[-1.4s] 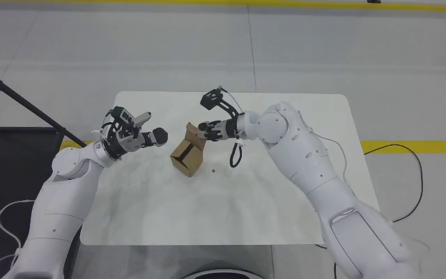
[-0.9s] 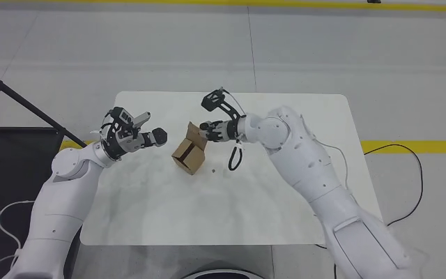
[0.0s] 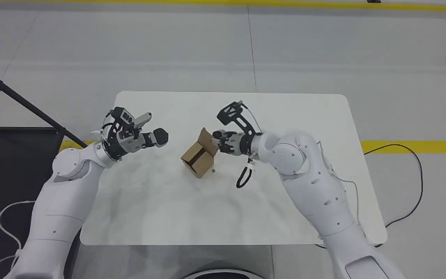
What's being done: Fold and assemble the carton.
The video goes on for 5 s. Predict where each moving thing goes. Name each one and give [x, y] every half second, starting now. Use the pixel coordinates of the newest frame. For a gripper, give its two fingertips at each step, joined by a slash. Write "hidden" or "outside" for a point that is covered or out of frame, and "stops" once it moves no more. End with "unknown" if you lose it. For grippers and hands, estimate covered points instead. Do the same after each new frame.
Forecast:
brown cardboard carton: [199, 155] [202, 157] [205, 160] [208, 162] [208, 162] [208, 162] [209, 162] [208, 163] [203, 165] stops
robot's left gripper: [167, 135]/[147, 113] [169, 136]/[150, 113] [169, 140]/[149, 118] [169, 140]/[149, 118] [170, 140]/[151, 118] [171, 141]/[153, 119] [171, 141]/[153, 119] [172, 141]/[155, 119] [173, 142]/[158, 119] [189, 160]/[180, 132] [195, 165]/[189, 137]
robot's right gripper: [211, 140]/[212, 140] [218, 144]/[218, 144] [217, 145]/[218, 145] [218, 146]/[218, 146] [218, 146]/[219, 146] [215, 148]/[221, 144] [204, 160]/[231, 139] [195, 172]/[218, 144] [190, 178]/[212, 148] stops

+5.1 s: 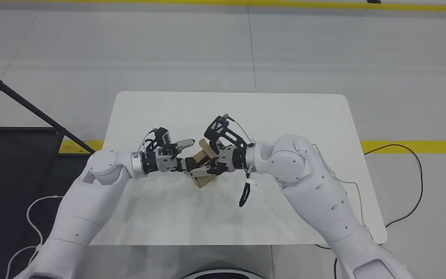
robot's left gripper: [196, 166]/[192, 138] [199, 166]/[197, 138] [199, 166]/[198, 139] [194, 162]/[186, 134] [197, 172]/[189, 141] [201, 173]/[197, 144] [201, 174]/[198, 145] [193, 167]/[184, 137] [183, 159]/[163, 128] [191, 161]/[177, 129] [186, 162]/[171, 130]
robot's right gripper: [192, 175]/[213, 147] [191, 176]/[212, 147] [191, 180]/[210, 149] [191, 180]/[210, 149] [190, 179]/[209, 148] [190, 181]/[208, 149] [189, 185]/[205, 151] [185, 189]/[203, 153] [179, 193]/[199, 155] [175, 195]/[195, 158] [174, 195]/[194, 158]

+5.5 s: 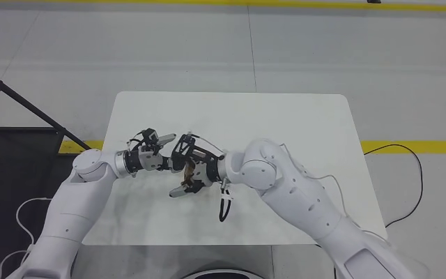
robot's right gripper: [171, 197]/[190, 160] [169, 193]/[188, 159] [171, 186]/[191, 156] stops

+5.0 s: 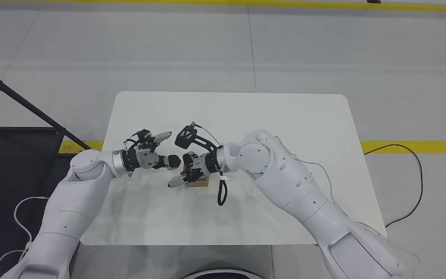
robot's left gripper: [180, 163]/[168, 130] [184, 159]/[174, 126] [185, 161]/[176, 129] [185, 160]/[176, 128] [184, 157]/[173, 124] [185, 158]/[176, 125] [185, 158]/[177, 126] [185, 160]/[177, 128] [186, 160]/[178, 128] stops

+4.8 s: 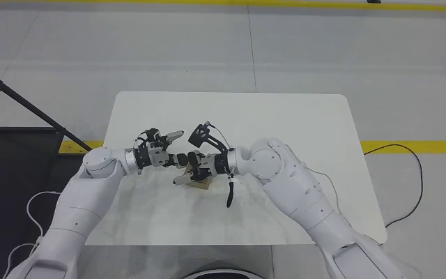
robot's left gripper: [188, 161]/[181, 129] [187, 161]/[180, 129] [185, 157]/[175, 125] [191, 154]/[182, 122] [191, 157]/[182, 125] [188, 159]/[180, 128] [186, 165]/[180, 136] [187, 172]/[184, 145] [190, 176]/[189, 151] [187, 158]/[176, 130] [192, 156]/[182, 128]
robot's right gripper: [175, 183]/[191, 158] [175, 182]/[191, 158] [175, 181]/[191, 158] [175, 180]/[191, 158] [175, 179]/[191, 157] [175, 171]/[194, 152] [175, 171]/[194, 154] [176, 172]/[195, 157] stops

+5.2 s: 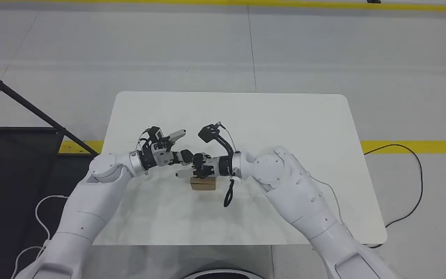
robot's left gripper: [192, 157]/[183, 129] [193, 160]/[185, 133] [191, 157]/[180, 129] [196, 161]/[188, 133] [193, 158]/[182, 129] [189, 156]/[176, 128] [191, 161]/[181, 133] [190, 158]/[178, 131] [185, 154]/[168, 126] [180, 150]/[158, 122] [174, 146]/[148, 118]
robot's right gripper: [177, 175]/[197, 161] [176, 175]/[196, 161] [177, 175]/[196, 161] [176, 175]/[196, 161] [176, 174]/[196, 161] [177, 173]/[199, 161] [177, 174]/[200, 163] [174, 175]/[198, 161] [170, 180]/[196, 163] [168, 181]/[194, 160] [178, 196]/[205, 164]

